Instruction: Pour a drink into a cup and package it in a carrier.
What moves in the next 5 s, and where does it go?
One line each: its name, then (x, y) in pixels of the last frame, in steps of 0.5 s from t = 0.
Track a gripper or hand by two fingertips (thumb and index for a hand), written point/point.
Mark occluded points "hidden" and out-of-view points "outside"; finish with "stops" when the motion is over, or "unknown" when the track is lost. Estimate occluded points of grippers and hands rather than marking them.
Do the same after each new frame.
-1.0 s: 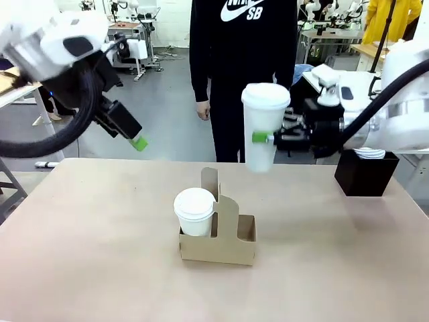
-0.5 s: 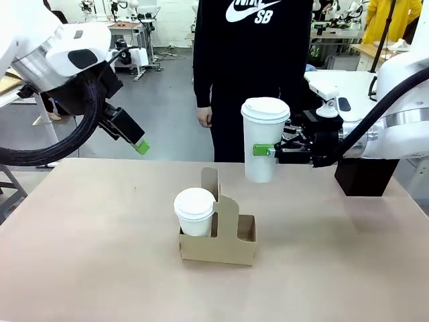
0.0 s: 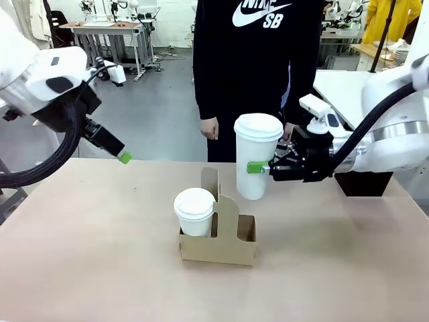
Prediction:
white lidded paper cup: (256, 156) (252, 174) (247, 193) (245, 207) (244, 212) (244, 217) stops
hand on the left: (217, 137)/(213, 139) (205, 146)/(201, 148) (194, 154)/(189, 157) (190, 160)/(185, 163) (196, 160)/(192, 163) (203, 160)/(199, 163) (207, 159)/(202, 163) (208, 159)/(203, 162) (208, 159)/(204, 162) (209, 159)/(204, 162) (216, 151)/(209, 157)
hand on the right: (285, 140)/(288, 144) (281, 148)/(284, 152) (276, 157)/(280, 160) (275, 161)/(280, 165) (279, 161)/(284, 164) (283, 161)/(287, 164) (285, 161)/(290, 164) stops
robot's right gripper: (236, 150)/(245, 166) (227, 175)/(239, 193) (225, 192)/(238, 210) (223, 205)/(238, 223) (223, 212)/(240, 232) (225, 213)/(243, 235) (238, 206)/(255, 228) (277, 187)/(290, 208) (353, 170)/(348, 185) (365, 169)/(357, 181) (364, 169)/(357, 181)

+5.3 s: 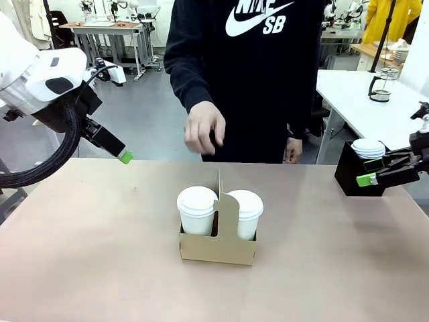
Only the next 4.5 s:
white lidded paper cup: (244, 219) (251, 197) (269, 142) (312, 100) (369, 82) (403, 85) hidden hidden hidden hidden
white lidded paper cup: (198, 217) (209, 197) (238, 148) (313, 106) (361, 84) (382, 85) (390, 88) stops
brown cardboard cup carrier: (218, 226) (227, 206) (250, 155) (310, 112) (364, 88) (391, 87) (396, 90) stops
hand on the left: (221, 145)/(212, 154) (235, 170)/(225, 176) (259, 118)/(252, 122) (322, 79)/(316, 83) (381, 59)/(377, 63) (411, 62)/(407, 65) (416, 62)/(417, 61) (326, 114)/(324, 116) (310, 129)/(304, 132) (320, 132)/(315, 136)
hand on the right: (288, 160)/(291, 164) (284, 148)/(282, 152) outside outside outside outside outside outside outside outside

